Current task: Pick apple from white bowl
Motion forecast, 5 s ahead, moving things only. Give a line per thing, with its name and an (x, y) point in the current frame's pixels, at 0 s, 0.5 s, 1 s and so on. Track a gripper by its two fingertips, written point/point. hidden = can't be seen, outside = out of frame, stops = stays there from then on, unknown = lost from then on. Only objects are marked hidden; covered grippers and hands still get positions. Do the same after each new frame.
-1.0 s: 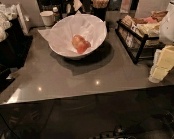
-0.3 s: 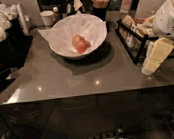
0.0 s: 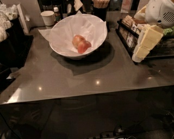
robot gripper with cream fingers: (136, 60)/(135, 17) (126, 48)/(130, 9) (125, 47)/(132, 8) (112, 43)/(123, 10) (105, 42)/(116, 11) (93, 43)/(102, 18) (87, 44)/(94, 22) (83, 44)/(89, 25) (79, 45)/(84, 28) (78, 46)/(83, 31) (77, 48)/(83, 33)

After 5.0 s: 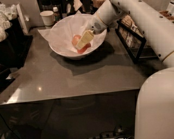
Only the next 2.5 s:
robot gripper with cream fingers: (77, 48)/(83, 33) (79, 51)/(84, 36) (79, 52)/(85, 39) (79, 52)/(84, 41) (80, 52)/(84, 42) (81, 50)/(85, 40)

